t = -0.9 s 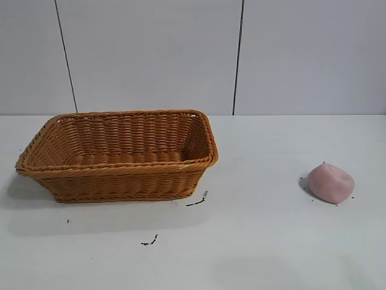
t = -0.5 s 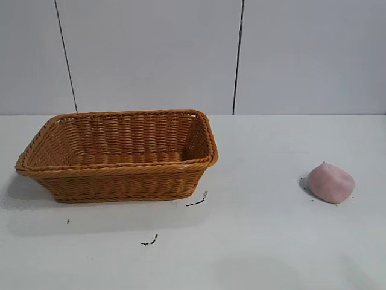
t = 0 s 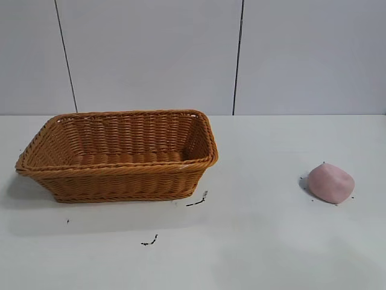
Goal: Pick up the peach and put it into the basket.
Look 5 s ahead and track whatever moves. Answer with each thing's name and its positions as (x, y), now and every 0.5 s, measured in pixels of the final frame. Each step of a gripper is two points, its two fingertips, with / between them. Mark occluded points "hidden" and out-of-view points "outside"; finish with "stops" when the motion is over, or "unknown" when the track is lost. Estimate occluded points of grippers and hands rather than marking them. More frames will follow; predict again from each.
pink peach: (331, 183) (331, 183) (331, 183) (331, 183) (331, 183) (332, 173) (335, 120) (302, 68) (195, 60) (166, 103) (136, 146)
black gripper: outside outside (322, 152)/(381, 151) (305, 171)/(362, 170) (305, 179)/(359, 178) (308, 176)/(354, 173) (324, 124)/(347, 115) (296, 72)/(311, 62) (189, 64)/(205, 53) (153, 98)/(185, 85) (118, 132)/(164, 116)

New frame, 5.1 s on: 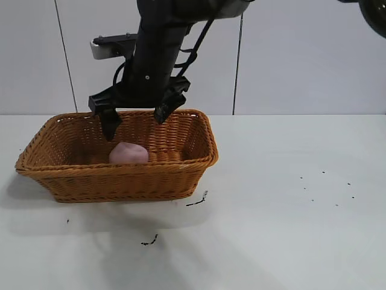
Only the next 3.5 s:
black gripper: (109, 141)/(159, 124) (190, 105)/(238, 97) (271, 75)/(319, 74) (294, 63)/(346, 63) (355, 69)/(385, 69) outside outside outside

